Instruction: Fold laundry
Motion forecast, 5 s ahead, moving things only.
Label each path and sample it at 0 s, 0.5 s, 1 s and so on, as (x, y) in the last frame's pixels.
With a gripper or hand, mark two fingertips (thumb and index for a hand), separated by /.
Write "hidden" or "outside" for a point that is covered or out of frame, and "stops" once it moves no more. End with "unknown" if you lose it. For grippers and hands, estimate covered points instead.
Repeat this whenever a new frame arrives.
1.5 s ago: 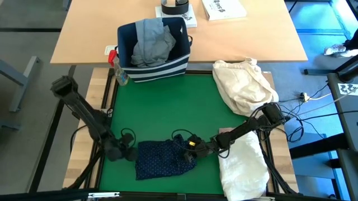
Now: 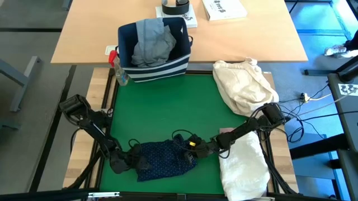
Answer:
navy polka-dot garment: (165, 160) (165, 157) (166, 155) (167, 153) (175, 148) (189, 144) (212, 147) (231, 153) (235, 156) (237, 157) (239, 158)
robot's left gripper: (149, 163)/(155, 165) (153, 157)/(157, 159) (154, 158)/(155, 158) (155, 155)/(155, 155) (161, 146)/(161, 147) (172, 135)/(172, 135) (199, 135)/(199, 135) (225, 139)/(225, 139) (230, 142)/(230, 143) (236, 141)/(236, 141) (235, 142)/(234, 143)
robot's right gripper: (182, 153)/(183, 152) (181, 153)/(182, 152) (181, 154)/(181, 153) (183, 156)/(184, 155) (190, 153)/(191, 151) (204, 151)/(205, 150) (223, 158)/(225, 158) (239, 168)/(240, 166) (248, 177)/(250, 176) (250, 178)/(252, 177) (248, 181)/(250, 180)

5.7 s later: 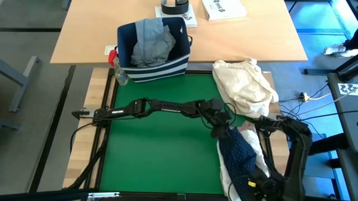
robot's left gripper: (233, 138)/(232, 142) (226, 128)/(226, 132) (222, 146)/(221, 152) (228, 142)/(228, 147) (229, 142)/(229, 147) (207, 127)/(207, 133) (168, 128)/(167, 133) (148, 126)/(147, 131) (148, 127)/(147, 131) (149, 125)/(149, 129) (149, 123)/(149, 128)
robot's right gripper: (254, 191)/(263, 186) (260, 200)/(268, 192) (241, 185)/(247, 175) (243, 176)/(249, 167) (256, 192)/(261, 182) (231, 174)/(235, 163) (219, 148)/(223, 141) (229, 137)/(234, 132) (230, 140)/(236, 136) (230, 141)/(235, 137) (236, 138)/(236, 138)

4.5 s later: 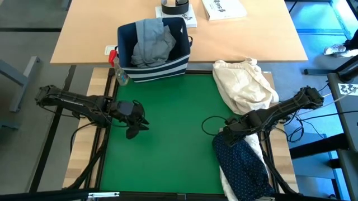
hand on the left: outside outside outside outside outside outside outside outside outside (125, 194)/(112, 189) (130, 164)/(114, 159)
robot's left gripper: (149, 125)/(149, 129) (149, 123)/(149, 128) (150, 122)/(150, 127) (150, 122)/(150, 127) (151, 120)/(151, 126) (151, 120)/(151, 125) (151, 120)/(152, 125) (155, 100)/(156, 106) (149, 52)/(153, 56) (146, 24)/(154, 27) (144, 29)/(151, 31)
robot's right gripper: (230, 141)/(235, 137) (236, 138)/(236, 138) (241, 139)/(241, 139) (240, 146)/(247, 143) (225, 149)/(230, 144) (236, 155)/(241, 151) (229, 159)/(233, 154) (205, 120)/(209, 114) (202, 88)/(204, 82) (208, 70)/(212, 64) (211, 66)/(215, 61)

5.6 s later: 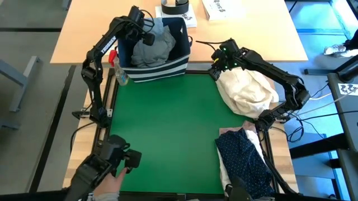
light blue jeans: (153, 44) (153, 44) (158, 44) (164, 35) (145, 38) (109, 54) (77, 63) (48, 75) (51, 75) (49, 68) (52, 76)
navy basket with white stripes: (154, 50) (155, 50) (158, 50) (161, 51) (161, 51) (161, 51) (161, 53) (159, 57) (159, 57) (157, 47) (156, 46)
hand on the left: (127, 167)/(114, 163) (129, 165)/(116, 160) (134, 165)/(121, 160) (125, 176)/(114, 172) outside outside outside outside outside outside outside
robot's left gripper: (139, 39)/(147, 41) (142, 41)/(149, 43) (153, 43)/(154, 43) (162, 18)/(162, 19) outside (72, 4)/(72, 5) (21, 22)/(21, 25) outside outside outside outside
robot's right gripper: (208, 70)/(212, 66) (208, 70)/(211, 66) (208, 70)/(211, 66) (207, 70)/(210, 65) (207, 70)/(210, 65) (207, 69)/(211, 65) (208, 68)/(211, 64) (194, 85)/(196, 81) (162, 96)/(165, 91) (161, 69)/(165, 66) (180, 61)/(185, 58)

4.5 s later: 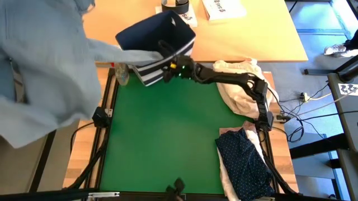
light blue jeans: (49, 68) (52, 76) (59, 75) (63, 73) (83, 64) (103, 77) (123, 90) (143, 103) (145, 111) (147, 118) (147, 118)
hand on the right: outside outside outside (191, 193)/(191, 183) (196, 182)/(195, 174) (195, 185)/(194, 177) (194, 187)/(193, 180) stops
robot's left gripper: outside outside outside (5, 24)/(3, 27) (32, 5)/(31, 8) outside (136, 84)/(135, 85) (144, 98)/(143, 103) (133, 62)/(138, 70) (145, 62)/(152, 66) (150, 63)/(155, 67)
robot's right gripper: (161, 69)/(165, 66) (180, 61)/(185, 58) (165, 71)/(168, 65) (172, 59)/(174, 52) (175, 58)/(177, 53) (177, 56)/(177, 56) (177, 56)/(177, 55) stops

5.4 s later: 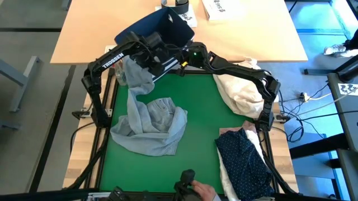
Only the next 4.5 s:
light blue jeans: (147, 118) (148, 117) (148, 116) (150, 119) (150, 123) (152, 123) (154, 122) (157, 120) stops
robot's left gripper: (148, 69)/(153, 72) (148, 61)/(149, 62) (148, 51)/(149, 52) (150, 78)/(150, 80) (159, 96)/(159, 99) (164, 104)/(164, 113) (161, 119)/(163, 128) (151, 135)/(152, 143) (153, 133)/(154, 140) (152, 131)/(153, 138)
robot's right gripper: (174, 57)/(174, 56) (174, 56)/(175, 55) (174, 55)/(174, 55) (174, 55)/(175, 55) (177, 90)/(178, 88) (203, 123)/(205, 113) (212, 129)/(212, 122) (203, 131)/(204, 125) (191, 146)/(191, 140) (178, 158)/(178, 154)

